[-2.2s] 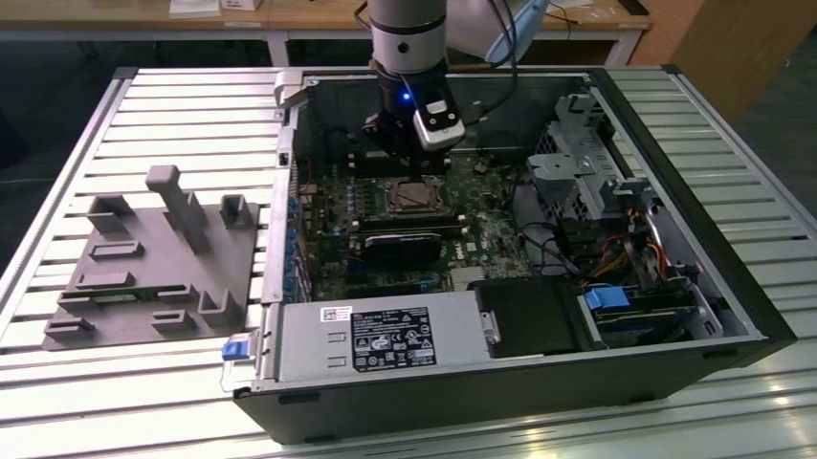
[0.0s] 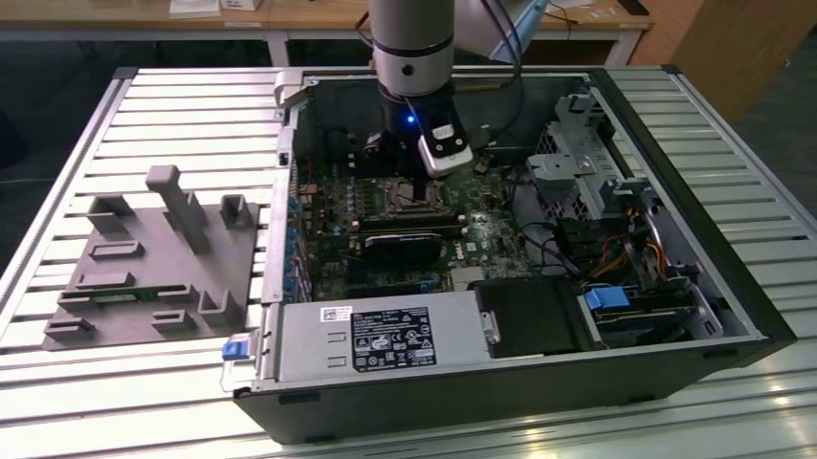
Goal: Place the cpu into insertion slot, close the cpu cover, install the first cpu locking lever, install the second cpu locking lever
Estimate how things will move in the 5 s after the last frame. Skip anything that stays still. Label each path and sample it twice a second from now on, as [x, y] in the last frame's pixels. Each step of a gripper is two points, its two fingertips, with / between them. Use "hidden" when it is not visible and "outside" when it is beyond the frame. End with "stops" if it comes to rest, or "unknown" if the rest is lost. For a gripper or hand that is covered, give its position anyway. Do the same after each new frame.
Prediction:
gripper: [422, 195]/[422, 195] [422, 198]/[422, 198] [422, 201]/[422, 201] [418, 202]/[417, 202] [415, 202]/[415, 202] [413, 202]/[413, 202] [412, 204]/[411, 204] [411, 207]/[411, 207] [410, 208]/[410, 208] [407, 209]/[406, 209] [404, 211]/[404, 211]

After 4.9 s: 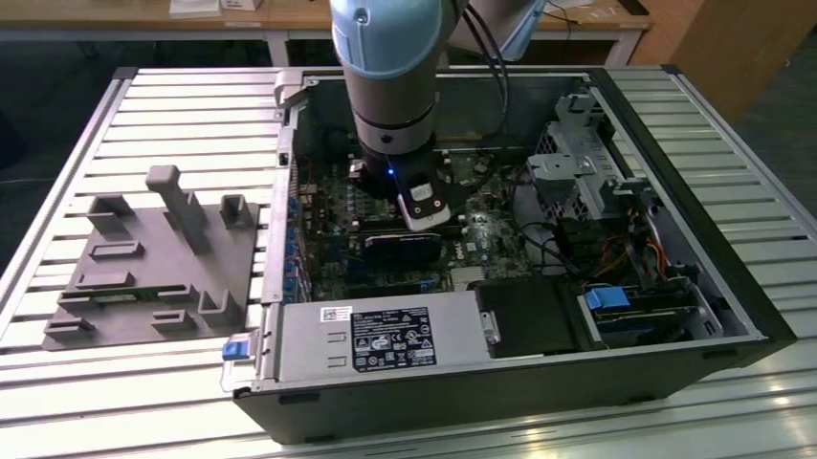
gripper: [405, 211]/[404, 210] [404, 214]/[404, 214] [401, 214]/[400, 214] [396, 215]/[396, 215] [393, 215]/[393, 215] [393, 215]/[393, 215] stops

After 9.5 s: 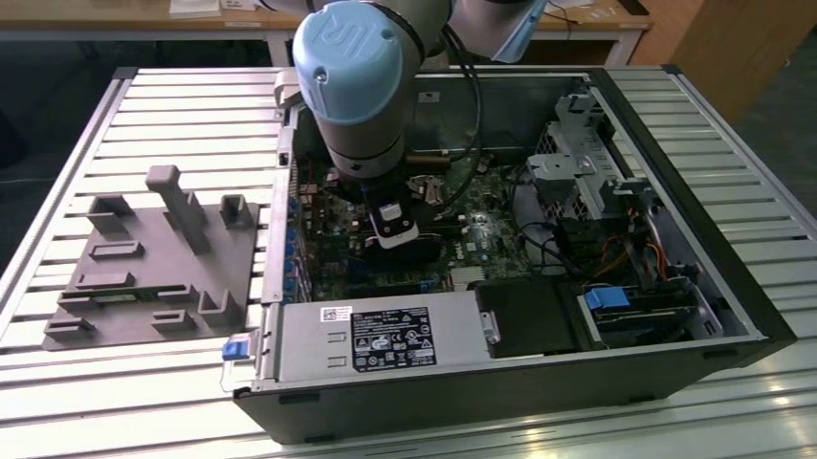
gripper: [383, 211]/[383, 211] [384, 212]/[383, 212] [384, 213]/[384, 213] [384, 213]/[384, 213] [384, 211]/[384, 211] [384, 208]/[384, 208] [385, 208]/[385, 208] [389, 210]/[389, 210] [399, 210]/[399, 210] [406, 209]/[406, 209] [410, 209]/[410, 209]

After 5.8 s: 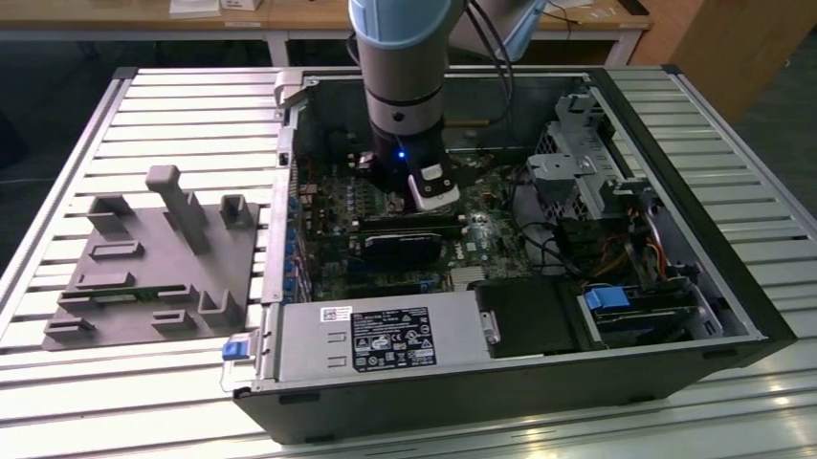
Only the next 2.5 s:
gripper: [413, 206]/[413, 206] [413, 200]/[413, 200] [417, 197]/[417, 197] [417, 193]/[417, 193] stops

